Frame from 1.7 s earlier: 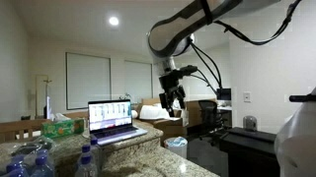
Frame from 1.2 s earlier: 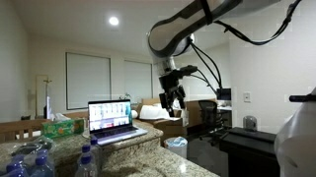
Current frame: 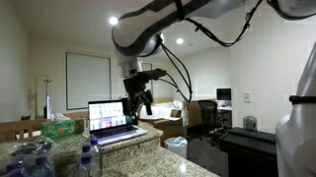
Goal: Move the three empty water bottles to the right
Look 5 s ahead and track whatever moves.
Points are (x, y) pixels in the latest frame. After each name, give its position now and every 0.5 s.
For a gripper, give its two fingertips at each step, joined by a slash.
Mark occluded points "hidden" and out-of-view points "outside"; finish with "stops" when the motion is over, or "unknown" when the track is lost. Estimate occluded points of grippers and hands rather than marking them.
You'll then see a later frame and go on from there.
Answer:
clear water bottle with blue cap: (87, 175) (87, 175) (87, 175) (87, 175) (87, 175) (87, 175) (88, 172) (105, 153) (121, 135) (137, 126) (151, 126)
gripper: (150, 115)/(137, 124) (108, 120)/(90, 127) (88, 139)/(66, 149) (87, 150)/(64, 162) (95, 161)/(72, 173) (92, 162)/(79, 170) (88, 160)/(80, 165) (101, 137)/(93, 141) (121, 116)/(115, 118) (139, 110)/(134, 112) (150, 111)/(145, 113)

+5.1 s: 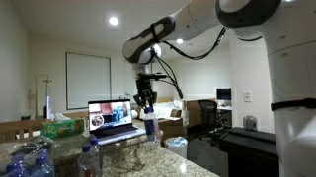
clear water bottle with blue cap: (152, 127) (164, 133) (165, 137) (168, 139) (170, 140) (172, 143) (174, 145) stops
gripper: (152, 112)/(147, 114) (165, 119)/(160, 120) (167, 125)/(162, 126) (171, 127)/(166, 127) (173, 128)/(168, 129) (173, 129)/(166, 130) (175, 127)/(163, 129) (173, 123)/(161, 125) (154, 102)/(141, 104) (117, 104)/(101, 108) (119, 103)/(103, 107)

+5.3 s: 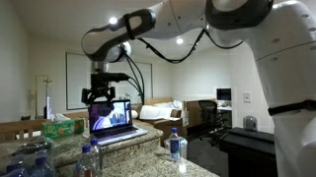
gripper: (109, 107)/(91, 111) (79, 135)/(58, 142) (84, 128)/(61, 134) (95, 124)/(72, 128) (104, 137)/(81, 143) (114, 130)/(93, 137) (110, 126)/(89, 133) (101, 134)/(80, 141) (93, 144)/(73, 152) (87, 149)/(77, 153) (87, 149)/(80, 152)

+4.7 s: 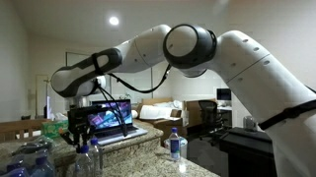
clear water bottle with blue cap: (85, 168) (85, 168) (86, 168) (86, 168) (87, 167) (92, 164) (97, 160) (124, 156) (156, 155) (168, 154) (168, 153)
gripper: (86, 149)/(79, 152) (88, 148)/(78, 153) (94, 146)/(73, 155) (94, 150)/(78, 157) (93, 152)/(85, 155) (93, 152)/(85, 155) (96, 145)/(88, 148) (127, 140)/(121, 142) (162, 140)/(157, 141) (177, 139)/(173, 140) (167, 135)/(164, 136)

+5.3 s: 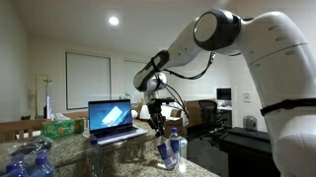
clear water bottle with blue cap: (166, 153) (157, 157) stops
gripper: (163, 135)/(160, 136) (160, 136)/(156, 137) (159, 136)/(156, 137) (155, 137)/(149, 139) (163, 140)/(152, 143) (174, 134)/(164, 137) (175, 134)/(166, 138) (171, 135)/(164, 140) (130, 138)/(121, 144) (126, 126)/(117, 131) (138, 127)/(129, 131)

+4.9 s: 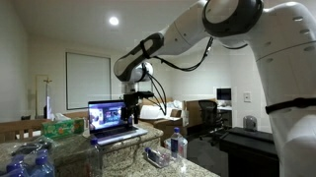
gripper: (136, 124)/(127, 128) (150, 138)/(141, 142) (149, 138)/(140, 143) (150, 145)/(141, 150) (156, 147)/(147, 151) (155, 149)/(144, 154) (148, 148)/(135, 153) (150, 143)/(135, 147) (156, 142)/(141, 145) (163, 148)/(147, 151) (166, 158)/(149, 160)

